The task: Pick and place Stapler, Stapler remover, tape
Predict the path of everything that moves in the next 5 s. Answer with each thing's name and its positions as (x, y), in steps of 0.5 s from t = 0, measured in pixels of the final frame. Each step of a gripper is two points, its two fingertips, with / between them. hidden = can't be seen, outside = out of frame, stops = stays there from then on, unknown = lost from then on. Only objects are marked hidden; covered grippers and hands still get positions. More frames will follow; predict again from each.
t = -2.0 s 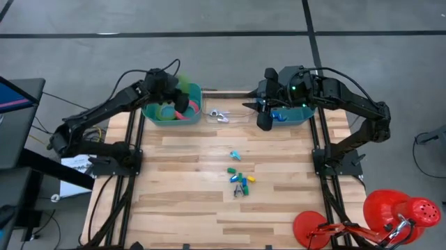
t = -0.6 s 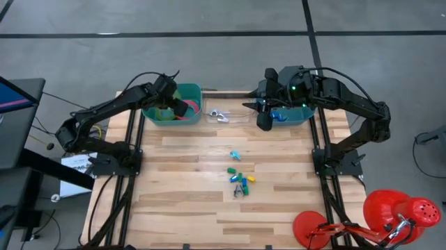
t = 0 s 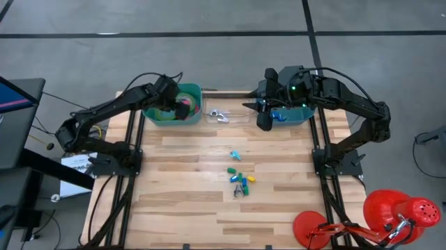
robot's left gripper: (179, 106)/(186, 109) (205, 115)/(207, 120) (201, 115)/(201, 121) (198, 114)/(199, 118) stops
robot's right gripper: (244, 105)/(245, 98) (245, 106)/(246, 99) (249, 120)/(250, 112) (248, 136)/(249, 127) (249, 146)/(249, 138) (253, 149)/(253, 141) (267, 158)/(267, 151) (268, 171)/(268, 164) (262, 183)/(262, 171) (254, 184)/(254, 172) (249, 186)/(252, 175)

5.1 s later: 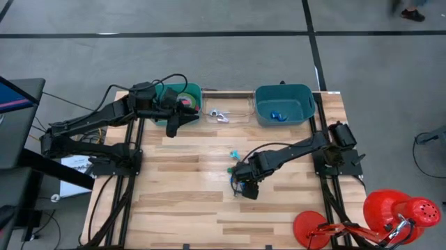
robot's right gripper: (249, 186)/(252, 175) (249, 185)/(253, 174) (249, 184)/(253, 173) (250, 181)/(252, 176) (251, 179)/(252, 176) (253, 166)/(254, 163) (253, 171)/(255, 166) (251, 186)/(253, 173) stops

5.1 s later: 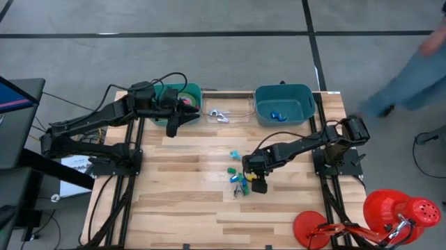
small yellow stapler: (250, 176) (249, 177) (249, 177) (249, 178) (249, 178) (249, 178) (249, 177) (251, 164) (258, 135) (269, 109) (274, 101)
robot's right gripper: (252, 183)/(253, 172) (252, 183)/(252, 174) (253, 180)/(253, 176) (253, 180)/(254, 176) (253, 180)/(254, 176) (253, 179)/(254, 176) (255, 178)/(255, 175) (253, 167)/(253, 164) (259, 137)/(260, 135) (271, 110)/(273, 108) (276, 104)/(278, 102)

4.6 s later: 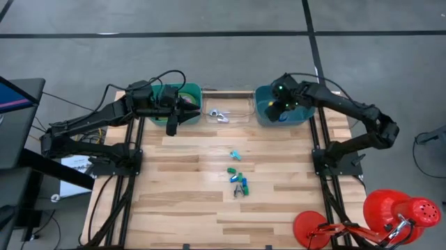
robot's left gripper: (200, 109)/(200, 114) (200, 109)/(200, 114) (200, 109)/(200, 114) (200, 109)/(200, 114) (200, 109)/(200, 114) (200, 109)/(200, 114) (200, 109)/(200, 114) (200, 109)/(200, 114) (200, 119)/(199, 124) (201, 129)/(200, 132) (202, 124)/(202, 125)
robot's right gripper: (273, 107)/(275, 105) (276, 104)/(278, 102) (275, 105)/(277, 103) (268, 104)/(270, 102) (266, 105)/(269, 103) (262, 106)/(269, 101) (261, 108)/(266, 102) (254, 137)/(255, 130) (252, 143)/(253, 136) (241, 147)/(242, 139) (241, 151)/(240, 144)

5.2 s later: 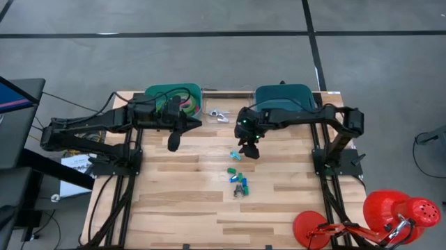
robot's right gripper: (239, 152)/(238, 146) (237, 156)/(236, 150) (236, 154)/(236, 149) (236, 153)/(235, 148) (235, 153)/(235, 147) (237, 155)/(238, 145) (239, 161)/(241, 151) (236, 162)/(240, 153) (235, 159)/(238, 152) (236, 157)/(237, 155) (231, 153)/(232, 151)

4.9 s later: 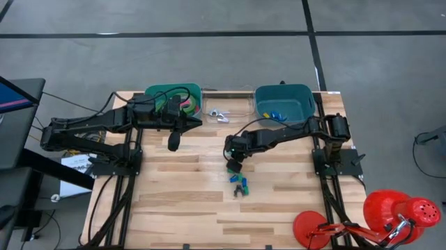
light blue staple remover: (231, 153) (230, 134) (230, 114) (232, 94) (233, 87) hidden hidden hidden hidden hidden (245, 112)
robot's right gripper: (232, 155)/(233, 154) (231, 137)/(232, 135) (233, 118)/(234, 117) (235, 97)/(236, 95) (235, 89)/(237, 88) (231, 100)/(232, 99) (235, 105)/(236, 103) (233, 103)/(234, 102) (236, 109)/(237, 107) stops

